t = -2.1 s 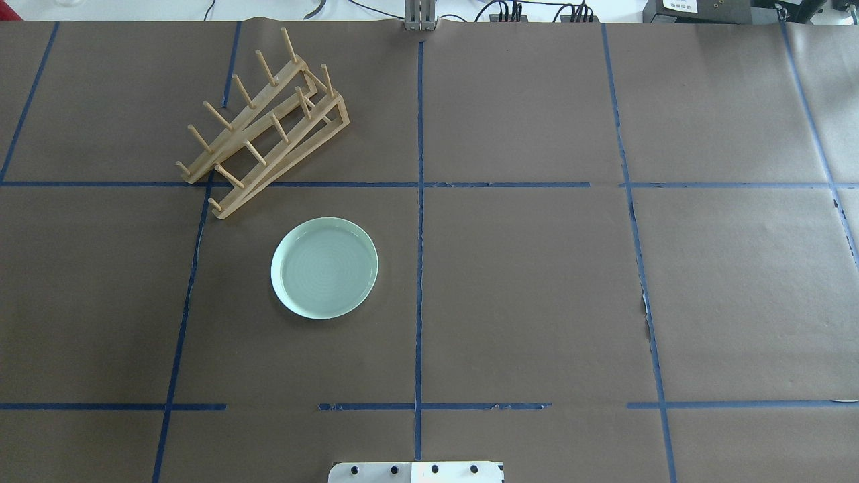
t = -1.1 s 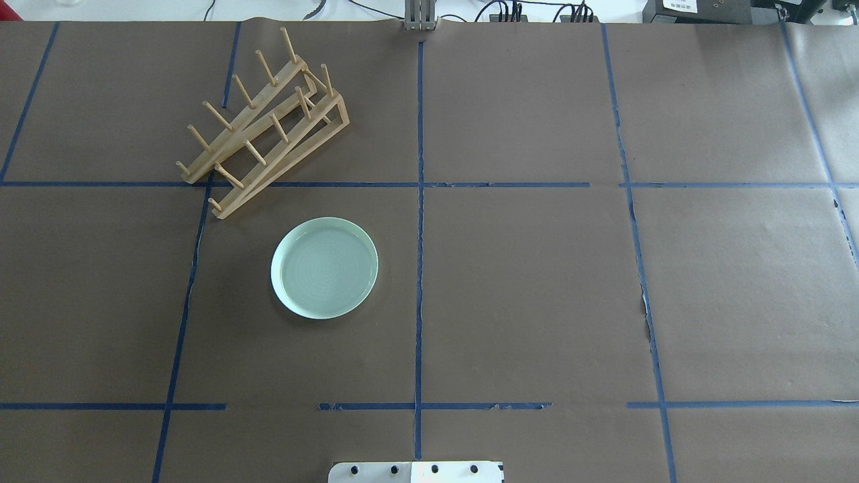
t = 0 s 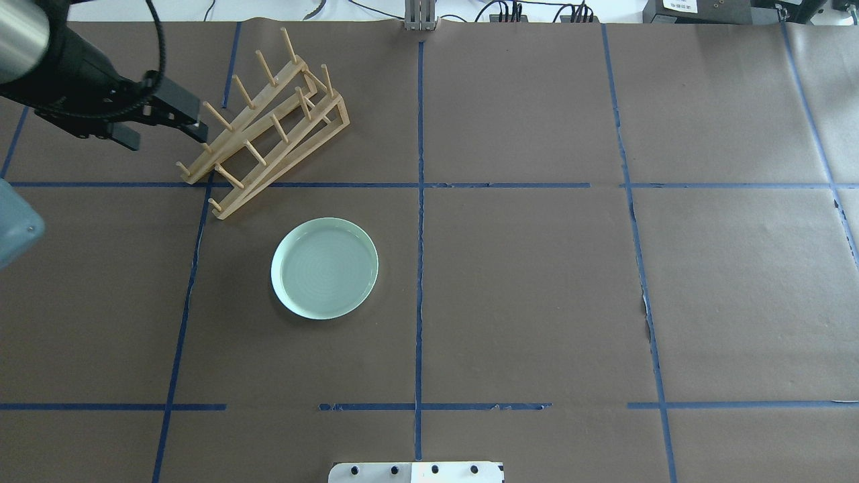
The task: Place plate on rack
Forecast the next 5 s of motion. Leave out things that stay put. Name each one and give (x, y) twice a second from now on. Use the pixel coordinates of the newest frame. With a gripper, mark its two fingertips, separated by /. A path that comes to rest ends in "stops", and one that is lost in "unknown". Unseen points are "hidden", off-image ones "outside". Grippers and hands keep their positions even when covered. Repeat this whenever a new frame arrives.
pale green plate: (325, 268) (325, 268) (325, 268) (325, 268) (325, 268) (325, 268) (325, 269) (323, 267) (316, 248) (317, 177) (318, 106)
robot's left gripper: (138, 142)/(200, 136) (260, 200)/(322, 196) (314, 234)/(371, 234) (340, 259)/(391, 258) (350, 269)/(398, 270) (355, 270)/(398, 271) (364, 271)/(388, 271) (377, 270)/(380, 270) (370, 244)/(372, 244) (342, 161)/(344, 160) (355, 53)/(356, 51)

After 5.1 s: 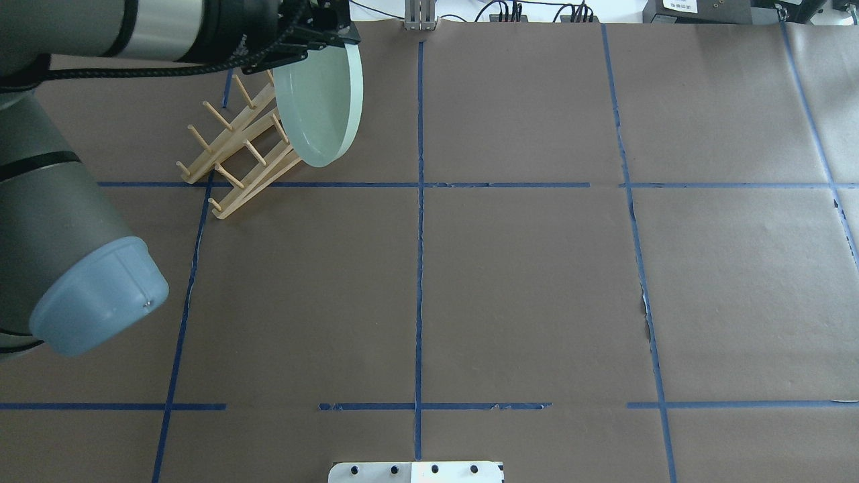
pale green plate: (318, 98) (306, 54) (294, 11) (285, 0) (285, 9) (291, 23) (288, 30) (287, 44) (291, 51) (294, 57) (295, 59)
robot's left gripper: (350, 35)/(352, 34) outside outside outside outside outside outside outside (281, 12)/(281, 9) (276, 40)/(283, 1) (257, 54)/(278, 17)

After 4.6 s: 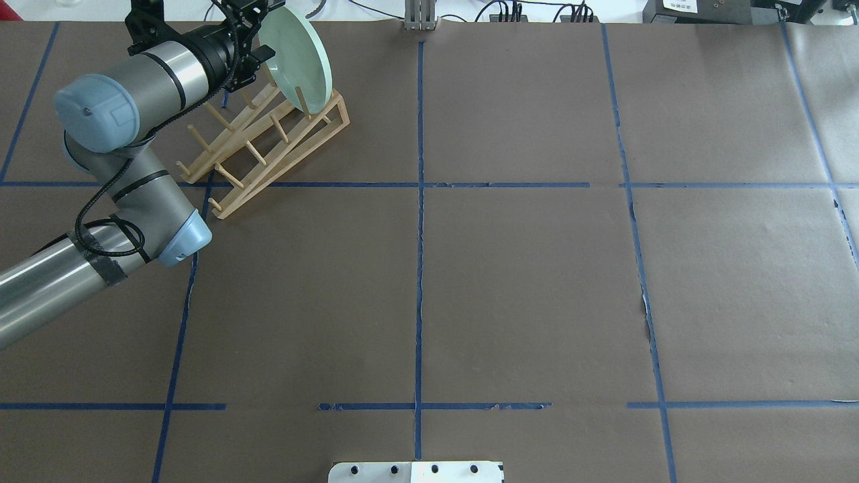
robot's left gripper: (272, 44)/(281, 0) (245, 54)/(270, 22) (172, 39)/(211, 20) (74, 53)/(123, 57) outside/(33, 88) outside outside outside outside outside outside

